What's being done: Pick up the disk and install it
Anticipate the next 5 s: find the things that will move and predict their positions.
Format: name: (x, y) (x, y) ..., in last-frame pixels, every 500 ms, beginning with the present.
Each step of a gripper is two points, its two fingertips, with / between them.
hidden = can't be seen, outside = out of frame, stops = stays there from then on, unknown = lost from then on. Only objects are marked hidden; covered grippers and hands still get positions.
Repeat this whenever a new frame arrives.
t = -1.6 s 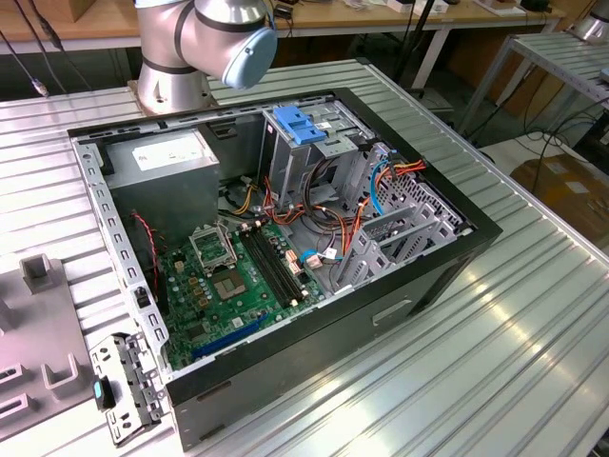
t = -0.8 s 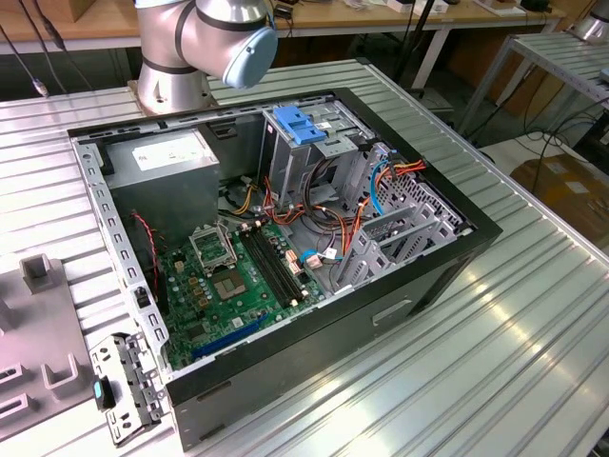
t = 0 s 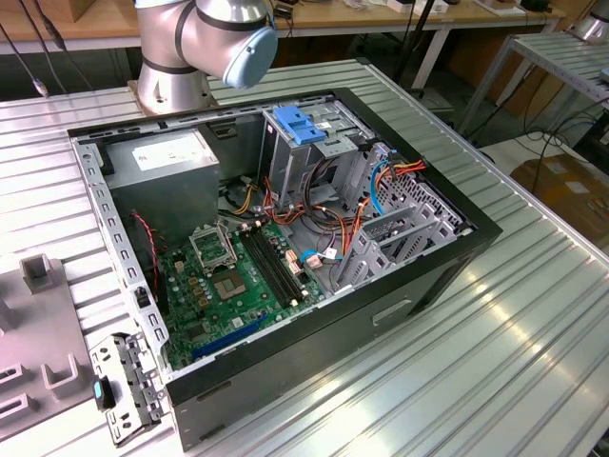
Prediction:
hard disk in blue caddy: hidden hidden hidden (1, 146) (3, 143) (3, 142) (5, 139) (6, 129) (8, 118) (9, 107) (10, 101)

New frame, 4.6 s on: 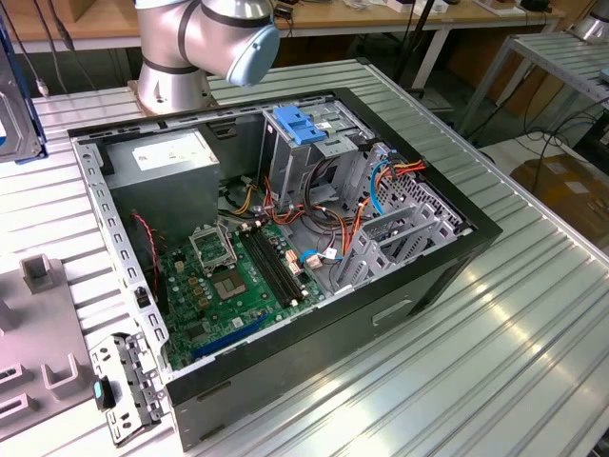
hard disk in blue caddy: (10, 105) (11, 100) (12, 95) (13, 90) (15, 85) (20, 82) (26, 79) (31, 78) (36, 78) (41, 78) (45, 80)

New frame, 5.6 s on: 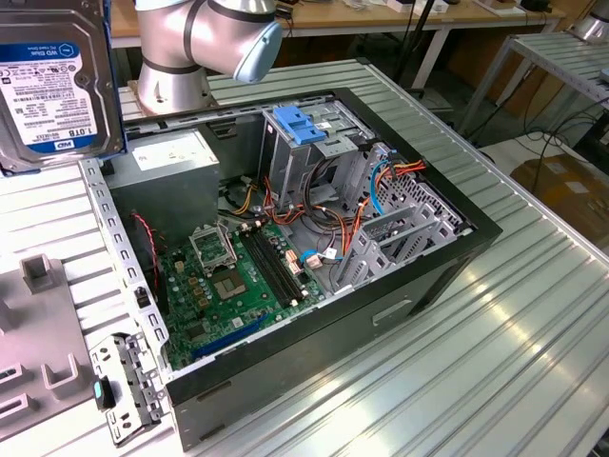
hard disk in blue caddy: (50, 83) (63, 82) (82, 80) (102, 78) (120, 76) (139, 75) (157, 73) (175, 71) (191, 70) (206, 68) (210, 68)
gripper: outside outside/(2, 61) (25, 40)/(32, 58) (50, 39)/(58, 56) (71, 37)/(79, 54) (92, 36)/(101, 52) (112, 35)/(122, 51) (135, 33)/(145, 49) (153, 32)/(163, 47) (173, 31)/(184, 45) (173, 31)/(185, 46)

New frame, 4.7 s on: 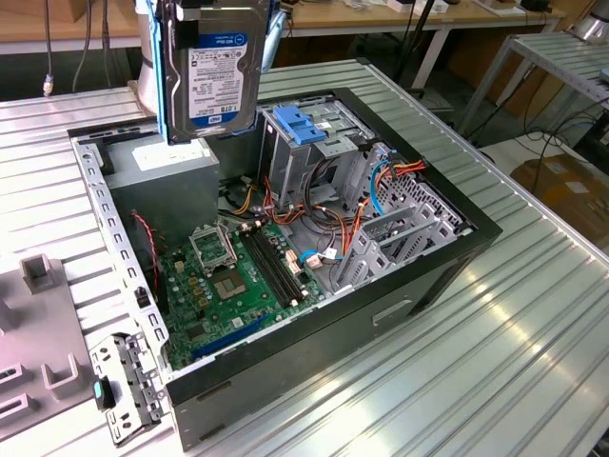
hard disk in blue caddy: (210, 68) (210, 68) (211, 69) (213, 71) (216, 74) (219, 77) (222, 80) (226, 84) (231, 87) (237, 89) (243, 91)
gripper: (173, 31)/(185, 45) (173, 31)/(185, 46) (174, 31)/(185, 46) (176, 34)/(188, 49) (178, 37)/(190, 52) (181, 40)/(193, 55) (183, 43)/(195, 59) (187, 48)/(199, 64) (191, 53)/(204, 70) (196, 59)/(209, 76) (202, 61)/(216, 78)

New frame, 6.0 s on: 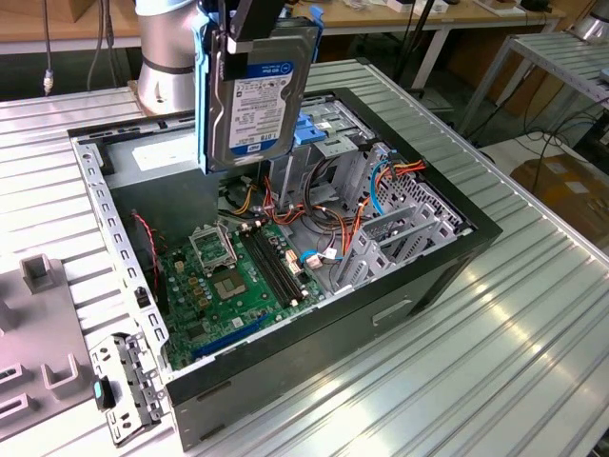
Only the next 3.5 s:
hard disk in blue caddy: (255, 94) (258, 98) (263, 104) (270, 112) (279, 122) (294, 128) (311, 128) (334, 123)
gripper: (218, 60)/(232, 77) (221, 63)/(235, 80) (226, 69)/(241, 86) (233, 77)/(248, 95) (245, 90)/(261, 109) (256, 97)/(272, 117) (280, 96)/(297, 115) (307, 93)/(325, 110)

